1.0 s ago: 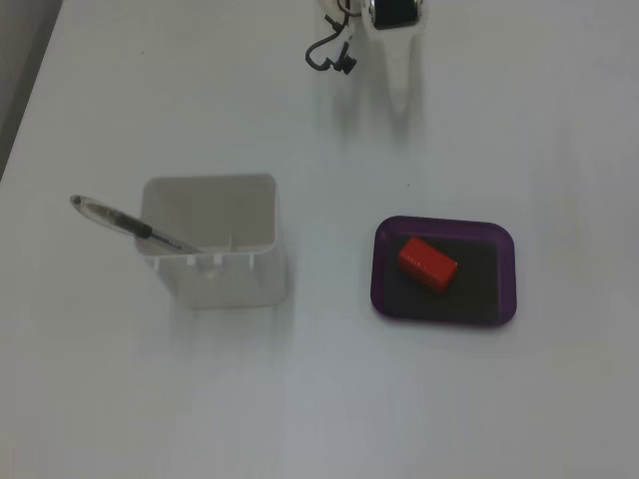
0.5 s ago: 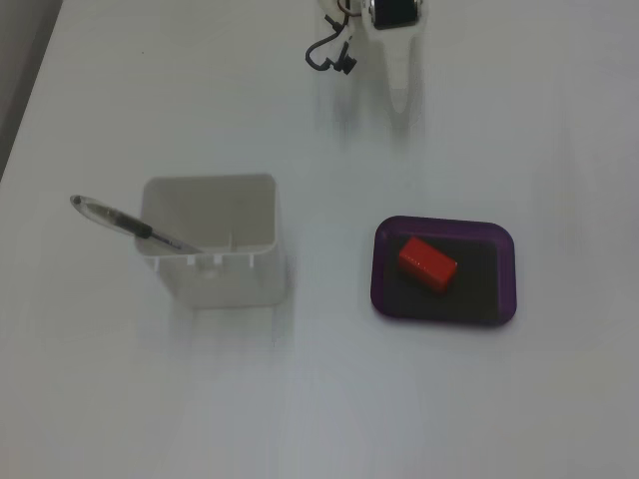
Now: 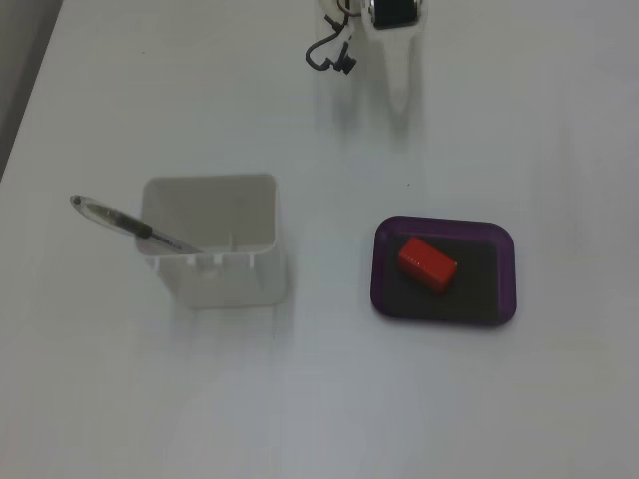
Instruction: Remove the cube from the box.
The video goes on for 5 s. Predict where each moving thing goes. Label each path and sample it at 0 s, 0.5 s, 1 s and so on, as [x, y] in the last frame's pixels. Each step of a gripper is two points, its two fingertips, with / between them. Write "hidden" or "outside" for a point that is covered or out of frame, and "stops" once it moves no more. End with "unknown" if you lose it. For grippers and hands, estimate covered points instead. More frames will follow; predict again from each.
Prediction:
red block: [427, 264] [427, 264] [427, 264] [427, 264] [427, 264] [427, 264] [427, 264] [429, 264] [432, 262] [454, 185] [431, 162]
gripper: [392, 110]/[392, 110] [401, 98]/[401, 98] [411, 105]/[411, 105] [423, 186]/[413, 204] [470, 223]/[464, 244] [435, 250]/[426, 271] [440, 250]/[432, 271] [434, 251]/[426, 272] [432, 252]/[430, 258] [456, 186]/[456, 193] [431, 155]/[432, 161]

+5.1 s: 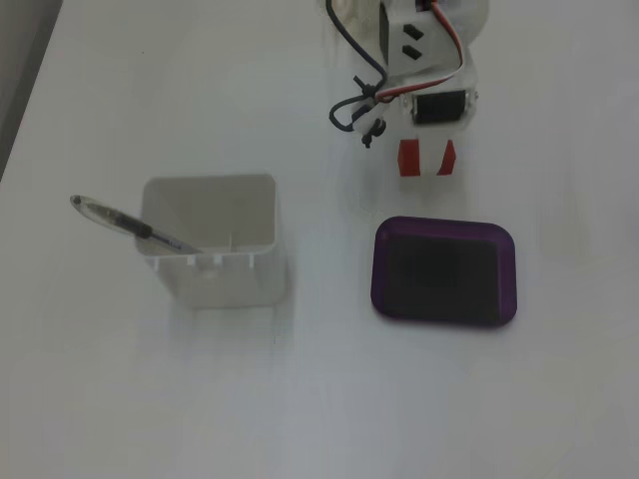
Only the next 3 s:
red block: [426, 158] [423, 176] [424, 192] stops
gripper: [427, 160]/[428, 166] [423, 174]/[425, 181] [418, 159]/[423, 178] [367, 93]/[368, 96] [365, 111]/[365, 114] [365, 113]/[363, 117] [365, 111]/[365, 112]

